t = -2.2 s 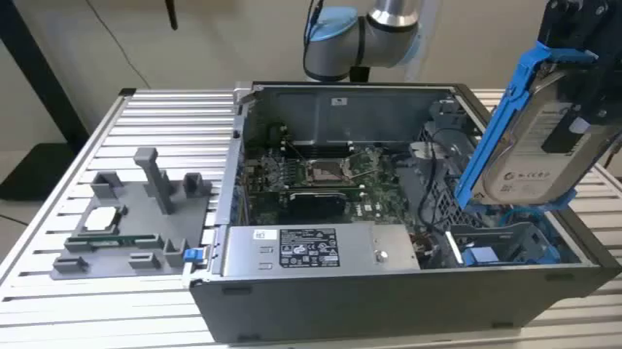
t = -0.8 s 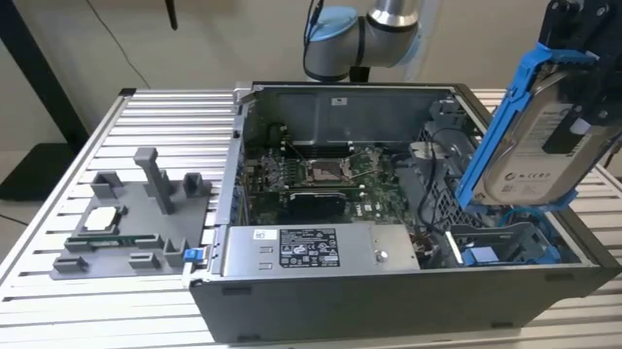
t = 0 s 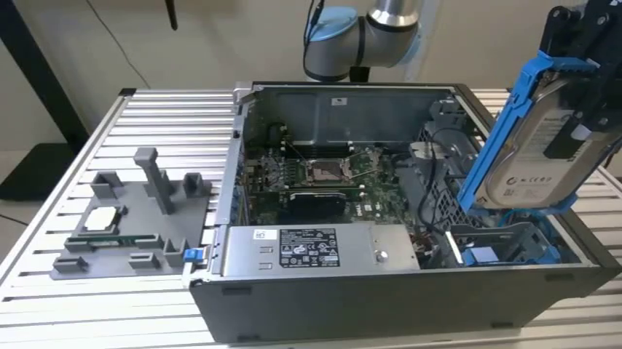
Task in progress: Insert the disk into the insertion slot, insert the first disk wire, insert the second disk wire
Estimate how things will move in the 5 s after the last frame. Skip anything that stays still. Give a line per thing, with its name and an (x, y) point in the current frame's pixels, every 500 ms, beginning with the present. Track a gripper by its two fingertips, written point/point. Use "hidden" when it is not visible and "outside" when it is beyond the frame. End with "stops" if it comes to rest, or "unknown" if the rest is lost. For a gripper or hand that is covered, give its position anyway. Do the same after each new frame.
hard disk in blue caddy: (541, 142) (541, 144) (540, 147) (540, 150) (542, 151) (541, 154) (540, 158) (538, 162) (536, 166) (533, 170) (531, 173)
gripper: (548, 145)/(548, 145) (547, 147)/(547, 147) (545, 151)/(545, 151) (546, 153)/(546, 153) (548, 154)/(548, 154) (550, 156)/(550, 156) (548, 161)/(548, 161) (545, 165)/(545, 165) (543, 165)/(543, 165) (542, 169)/(542, 169) (539, 173)/(539, 173)

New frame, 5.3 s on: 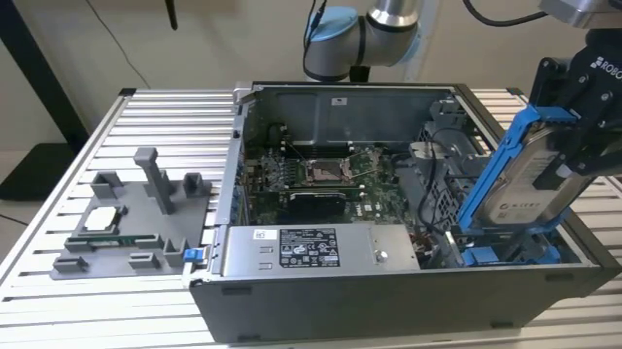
hard disk in blue caddy: (530, 175) (528, 179) (527, 183) (525, 186) (522, 190) (519, 194) (516, 197) (514, 198) (508, 208) (494, 237) (487, 252)
gripper: (537, 176)/(537, 176) (535, 179)/(535, 179) (534, 182)/(534, 182) (532, 185)/(532, 185) (531, 189)/(531, 189) (528, 193)/(528, 193) (525, 195)/(525, 195) (522, 197)/(522, 197) (518, 202)/(518, 202) (510, 189)/(529, 215) (504, 166)/(547, 226)

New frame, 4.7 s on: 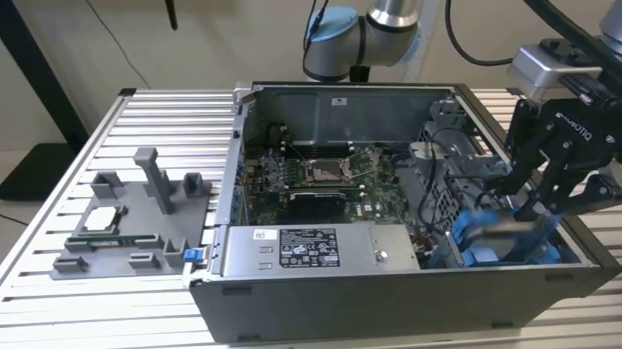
hard disk in blue caddy: (488, 249) (486, 254) (483, 258) (481, 263) stops
gripper: (502, 170)/(545, 229) (507, 161)/(552, 221) (508, 157)/(553, 217) (498, 153)/(541, 211) (485, 146)/(525, 201) (484, 144)/(524, 197) (484, 147)/(526, 198) (480, 149)/(524, 200) (480, 150)/(525, 201) stops

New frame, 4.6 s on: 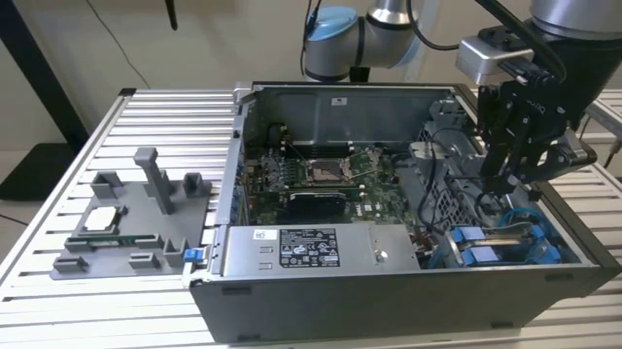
gripper: (479, 151)/(524, 202) (476, 152)/(521, 202) (475, 152)/(520, 202) (475, 152)/(521, 202) (475, 152)/(522, 202) (475, 152)/(522, 202) (493, 182)/(493, 182) stops

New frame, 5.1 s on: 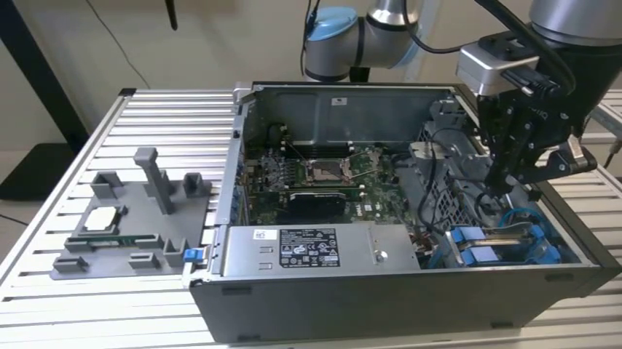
gripper: (497, 186)/(497, 186) (504, 193)/(504, 193) (508, 197)/(508, 197) (511, 202)/(511, 202) (509, 203)/(509, 203) (506, 202)/(506, 202) (507, 204)/(507, 204) (509, 208)/(509, 208) (511, 210)/(511, 210) stops

